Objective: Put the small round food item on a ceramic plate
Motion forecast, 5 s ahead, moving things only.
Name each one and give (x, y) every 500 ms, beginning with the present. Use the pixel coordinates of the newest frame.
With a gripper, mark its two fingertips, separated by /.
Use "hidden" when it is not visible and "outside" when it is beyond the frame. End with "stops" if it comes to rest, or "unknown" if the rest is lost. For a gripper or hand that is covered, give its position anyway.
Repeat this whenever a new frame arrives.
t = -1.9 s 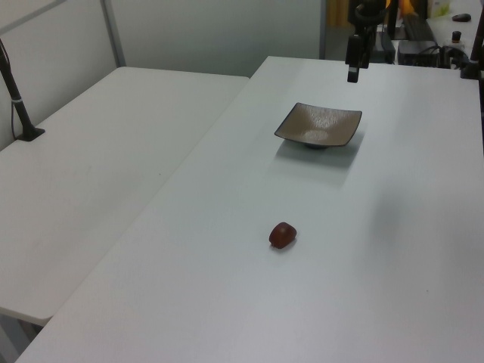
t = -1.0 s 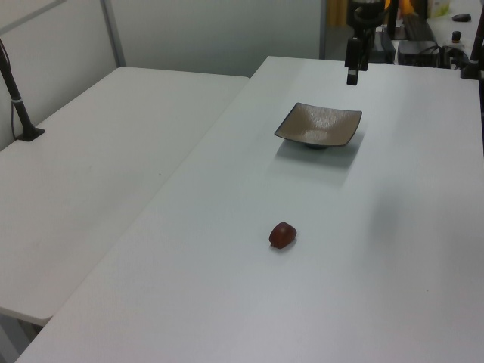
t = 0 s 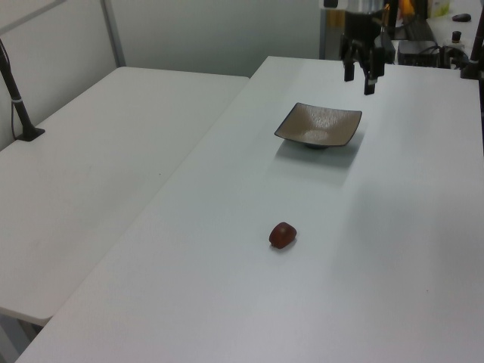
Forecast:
small round dark red fruit: (283, 235) (283, 235) (283, 235) (283, 235) (283, 235) (283, 235) (283, 235) (282, 235) (281, 226) (291, 175) (316, 120)
gripper: (348, 82)/(367, 95) (332, 111)/(353, 124) (311, 135)/(333, 150) (293, 177)/(312, 191) (281, 203)/(295, 217) (272, 219)/(286, 233) (271, 226)/(285, 240) (274, 230)/(282, 238) (275, 227)/(280, 231) (285, 172)/(288, 175) (313, 117)/(315, 119)

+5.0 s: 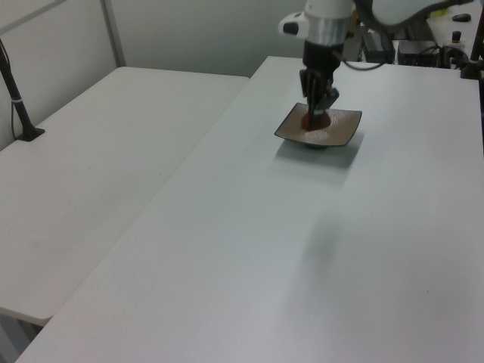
small round dark red fruit: (316, 121) (325, 95) (319, 99) (308, 111) (308, 120) (309, 130) stops
gripper: (312, 118)/(314, 120) (324, 92)/(324, 94) (320, 93)/(321, 95) (306, 110)/(305, 112) (308, 118)/(307, 120) (308, 127)/(307, 129) (311, 114)/(306, 128) (323, 80)/(317, 95) (375, 31)/(365, 43) (372, 43)/(365, 55) (360, 57)/(354, 70)

